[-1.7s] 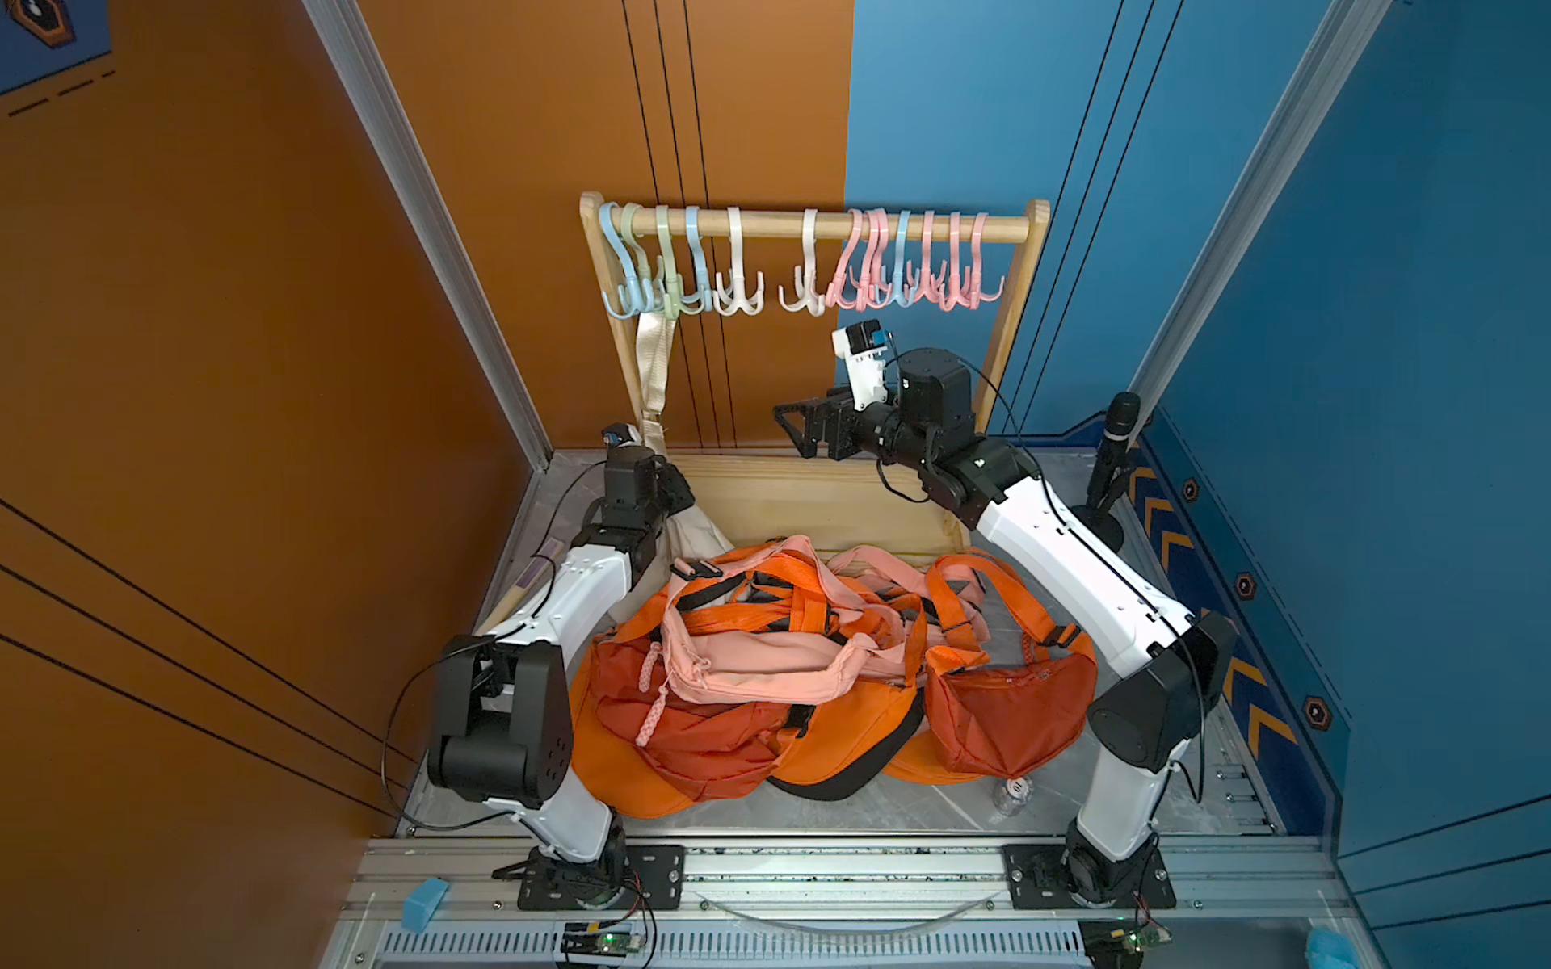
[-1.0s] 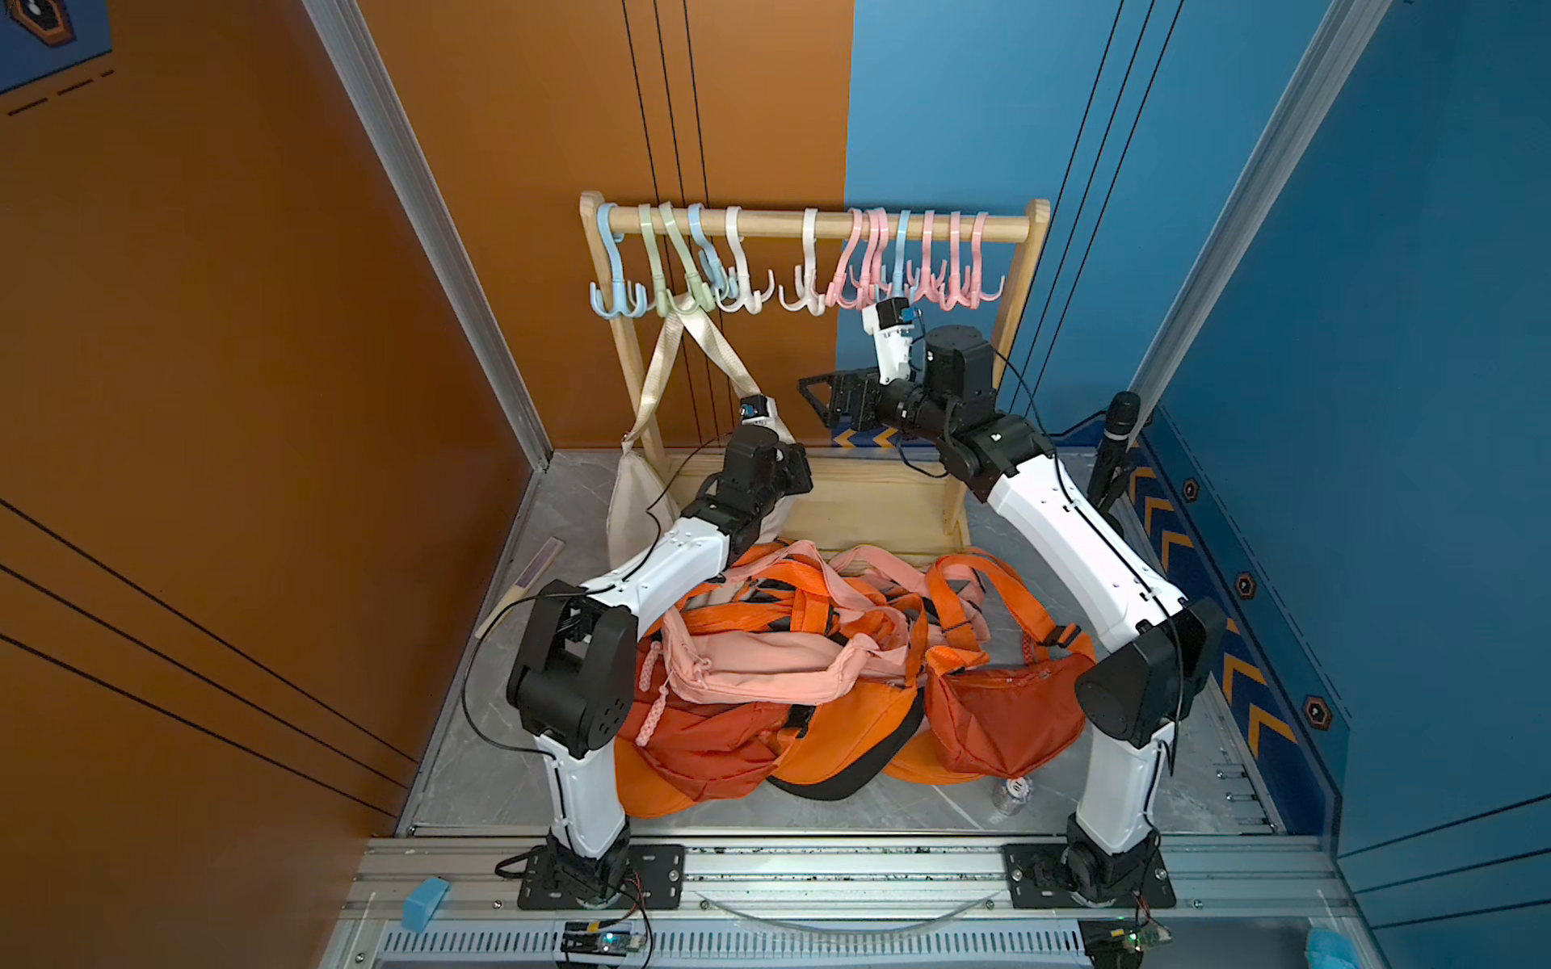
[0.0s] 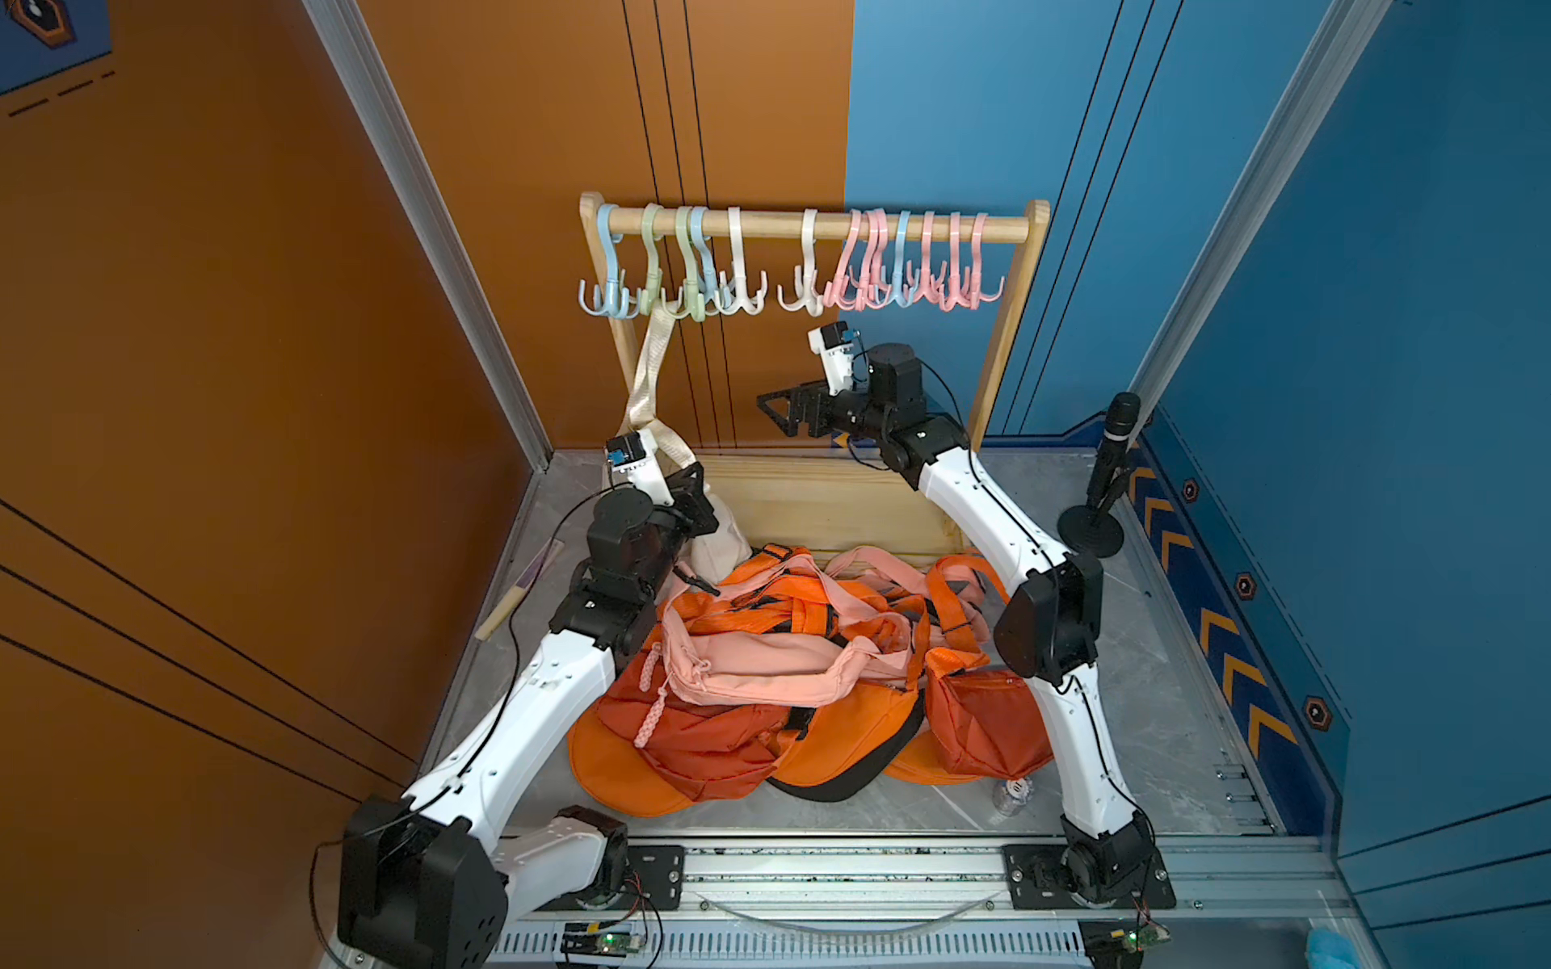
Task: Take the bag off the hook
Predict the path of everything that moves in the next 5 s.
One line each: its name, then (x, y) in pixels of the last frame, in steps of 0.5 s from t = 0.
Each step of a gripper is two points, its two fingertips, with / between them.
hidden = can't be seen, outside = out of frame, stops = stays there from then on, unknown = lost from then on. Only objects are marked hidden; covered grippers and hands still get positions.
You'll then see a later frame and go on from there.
cream shoulder bag: (688, 499) (727, 489) (766, 480) (754, 488) (713, 501) (687, 514) (672, 516) (665, 508) (674, 501) (696, 502) (688, 504)
robot's left gripper: (700, 466)/(701, 466) (700, 405)/(700, 405) (844, 368)/(845, 368) (803, 390)/(804, 390) (624, 450)/(625, 450) (597, 469)/(598, 469) (567, 471)/(567, 471) (537, 450)/(537, 449) (557, 449)/(611, 429) (643, 434)/(703, 429) (692, 413)/(744, 407)
robot's right gripper: (758, 400)/(795, 389) (728, 415)/(761, 402) (815, 388)/(850, 381) (802, 386)/(834, 375) (719, 418)/(749, 400) (682, 443)/(720, 423) (673, 438)/(705, 424) (719, 431)/(720, 431) (760, 400)/(796, 391) (788, 421)/(830, 407) (826, 432)/(870, 416)

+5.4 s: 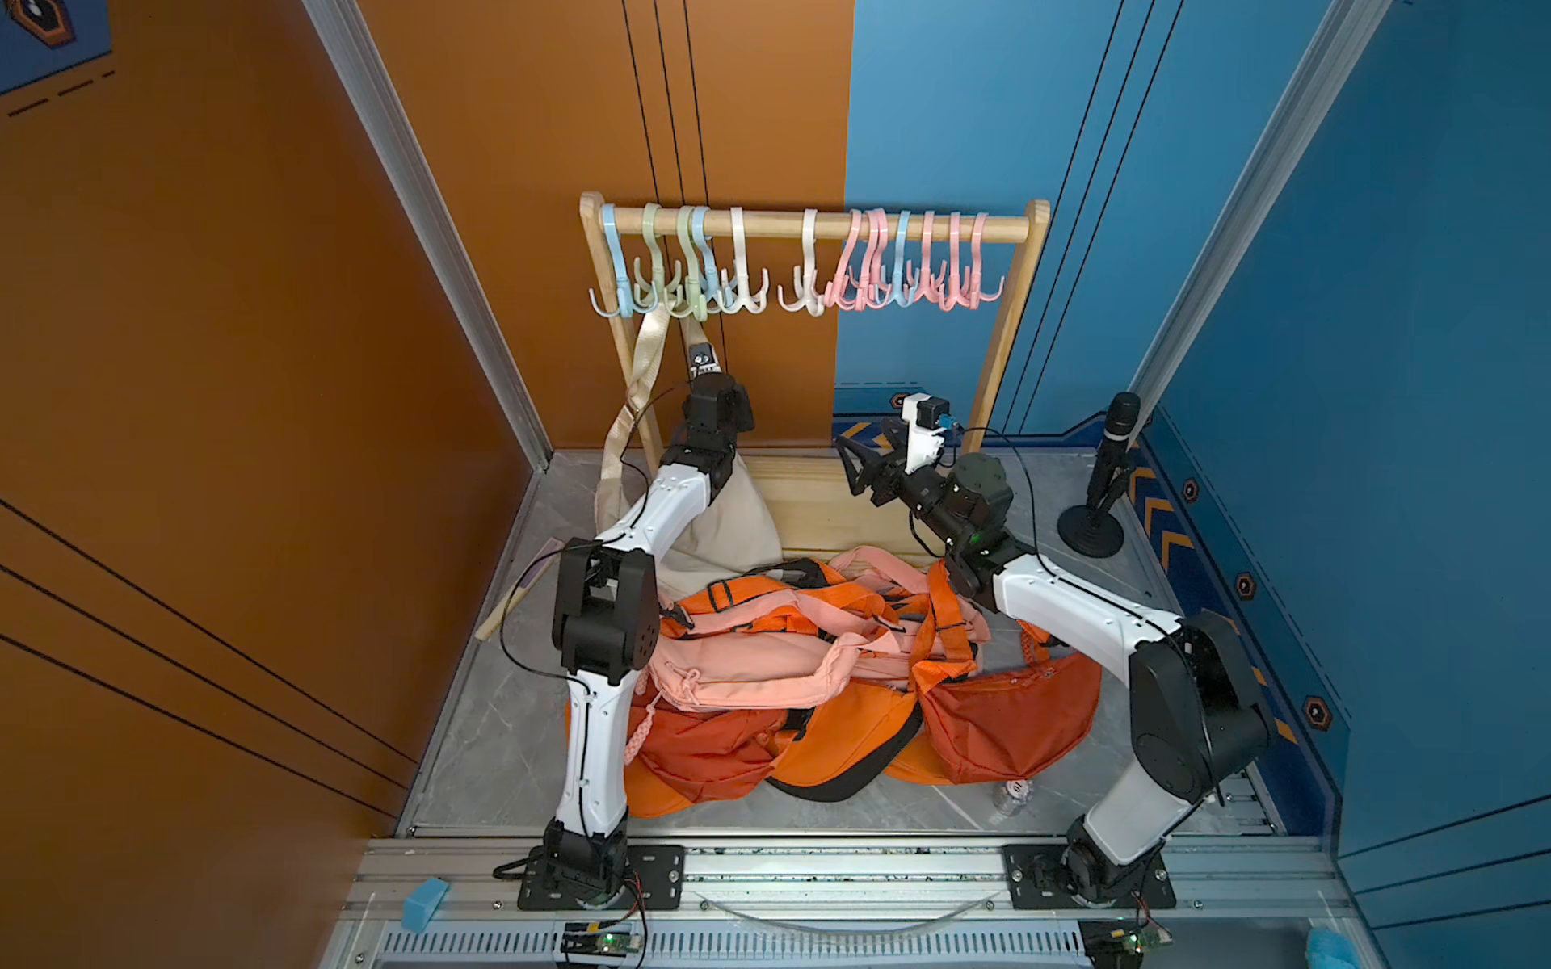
cream shoulder bag: (688, 504) (701, 498) (723, 494) (725, 494) (730, 500) (734, 501) (736, 500) (739, 498) (741, 495) (740, 489) (739, 482)
pale green hook: (657, 262) (680, 262) (721, 264) stops
pale green hook: (693, 264) (712, 264) (741, 264) stops
light blue hook: (710, 262) (727, 259) (756, 260) (754, 262) (754, 262) (756, 262) (761, 262) stops
white hook: (742, 264) (760, 262) (792, 264) stops
robot's left gripper: (712, 391)/(738, 386) (787, 387)/(788, 387) (812, 403)/(828, 403) (753, 444)/(803, 444) (672, 471)/(725, 465) (661, 447)/(718, 448) (688, 396)/(743, 405) (700, 368)/(754, 377) (702, 351)/(704, 352) (671, 332)/(673, 332) (691, 299)/(692, 299)
robot's right gripper: (838, 439)/(881, 423) (873, 424)/(916, 411) (865, 375)/(908, 362) (781, 380)/(819, 365) (758, 393)/(782, 384) (776, 390)/(777, 389) (800, 377)/(801, 377) (805, 374)/(806, 374) (800, 382)/(801, 381) (789, 374)/(790, 373) (786, 371)/(788, 370)

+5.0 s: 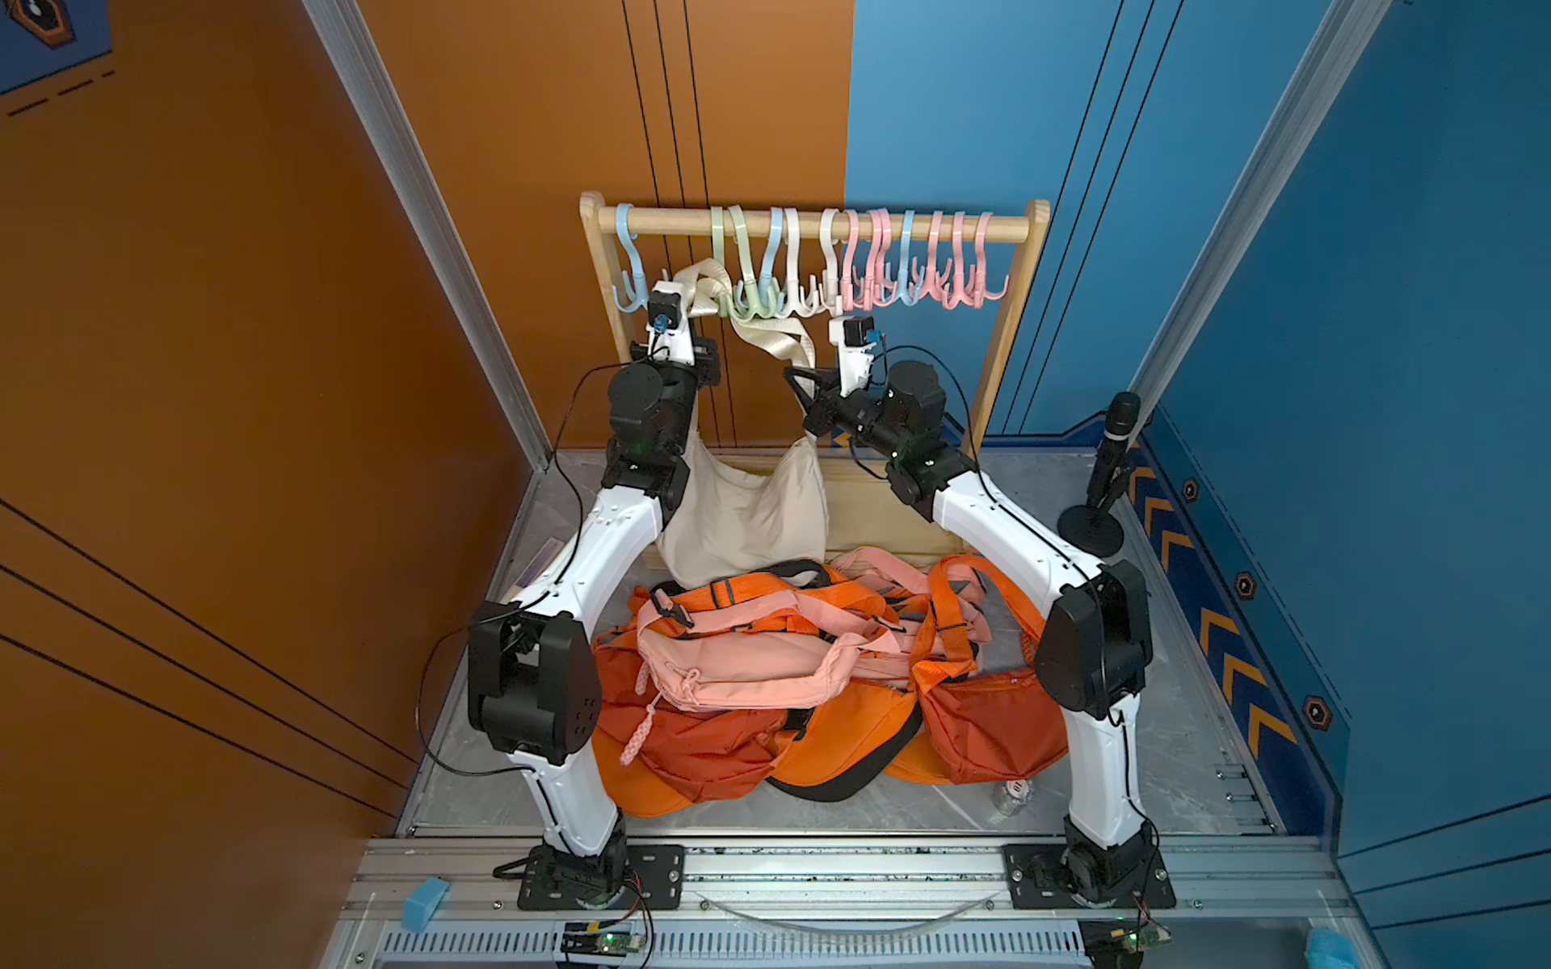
cream shoulder bag: (739, 482) (737, 468) (722, 436) (742, 426) (789, 511) (874, 607) (928, 653) (912, 651) (903, 643) stops
robot's left gripper: (691, 299)/(692, 299) (673, 262)/(674, 263) (641, 218)/(643, 218) (635, 240)/(637, 241) (682, 293)/(684, 294) (768, 429)/(769, 431) (829, 518)/(831, 520) (812, 473)/(813, 474) (824, 474)/(825, 475) (811, 476)/(839, 484) (813, 496)/(860, 511)
robot's right gripper: (786, 371)/(788, 370) (788, 373)/(790, 373) (796, 361)/(798, 360) (813, 349)/(815, 349) (901, 362)/(903, 360) (1053, 508)/(1055, 506) (1104, 536)/(1106, 535) (1009, 534)/(1012, 534) (1004, 526)/(1006, 526) (1016, 538)/(1018, 539) (1004, 540)/(1055, 567)

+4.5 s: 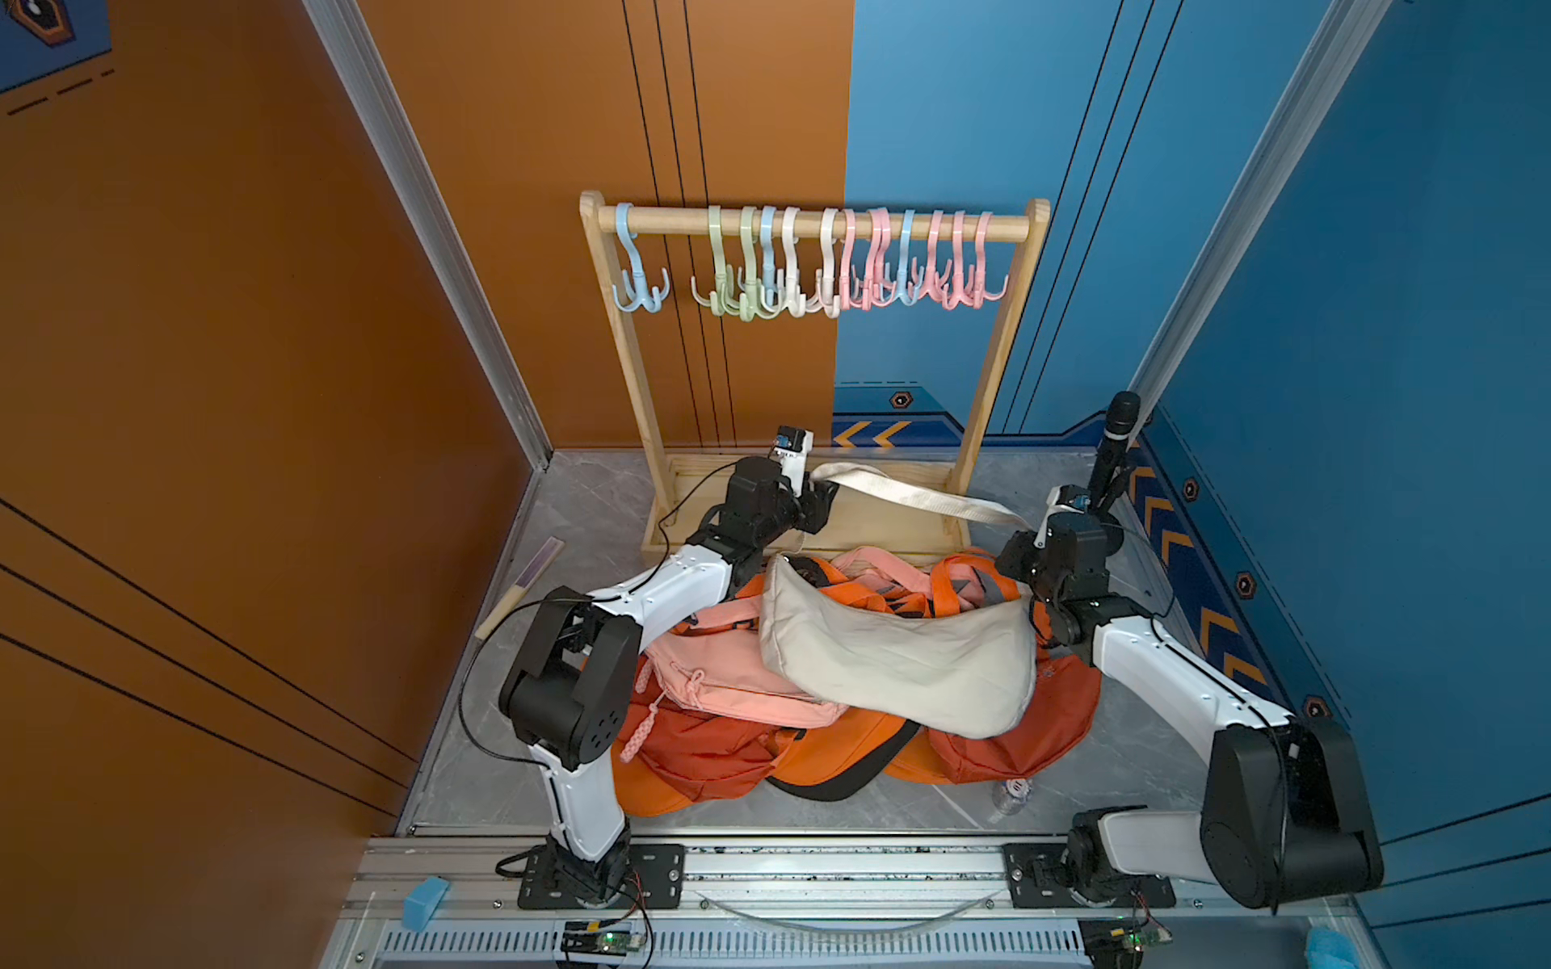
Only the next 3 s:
robot's left gripper: (811, 476)/(839, 484) (813, 496)/(860, 511) (755, 470)/(813, 488) (647, 522)/(707, 526) (623, 561)/(678, 558) (620, 563)/(674, 563) (616, 590)/(673, 590)
robot's right gripper: (1016, 538)/(1018, 539) (1004, 540)/(1055, 567) (1029, 504)/(1087, 530) (1045, 563)/(1112, 579) (1047, 572)/(1110, 589) (1016, 594)/(1077, 605) (1014, 570)/(1075, 578)

